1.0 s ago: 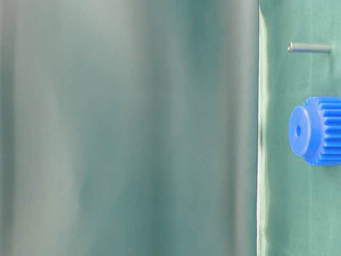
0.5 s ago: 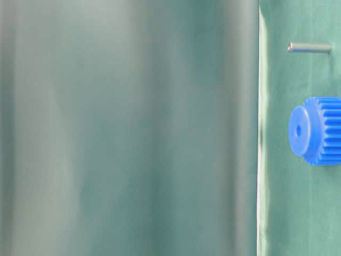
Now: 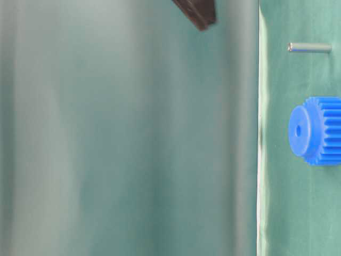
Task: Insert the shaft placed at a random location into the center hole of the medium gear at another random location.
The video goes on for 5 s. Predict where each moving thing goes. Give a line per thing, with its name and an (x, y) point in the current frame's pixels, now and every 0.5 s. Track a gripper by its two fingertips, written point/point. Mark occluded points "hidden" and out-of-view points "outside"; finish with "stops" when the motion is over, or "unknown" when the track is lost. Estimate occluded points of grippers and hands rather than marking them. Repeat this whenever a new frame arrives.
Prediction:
metal shaft: (310, 47) (310, 47) (310, 47) (310, 47) (294, 47) (257, 52) (256, 66) (258, 93) (260, 124) (271, 131) (285, 131)
black gripper: (213, 22)/(204, 29) (277, 50)/(261, 48) (295, 54)/(281, 51) (297, 55)/(292, 55) (280, 55)/(276, 54) (244, 59)/(240, 58) (243, 73)/(239, 72) (244, 100)/(241, 99) (247, 132)/(243, 130) (257, 141)/(253, 139) (271, 141)/(267, 139)

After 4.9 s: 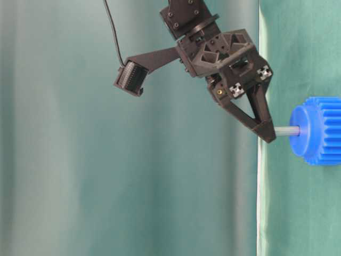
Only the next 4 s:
metal shaft: (286, 131) (278, 131) (263, 131) (277, 130) (279, 132) (275, 133) (274, 133) (292, 131) (309, 130)
black gripper: (272, 141)/(268, 139) (264, 141)/(261, 139) (249, 140)/(245, 139) (264, 140)/(260, 139) (265, 144)/(261, 142) (261, 144)/(257, 142) (259, 143)/(256, 142) (278, 142)/(274, 140) (296, 140)/(291, 139)

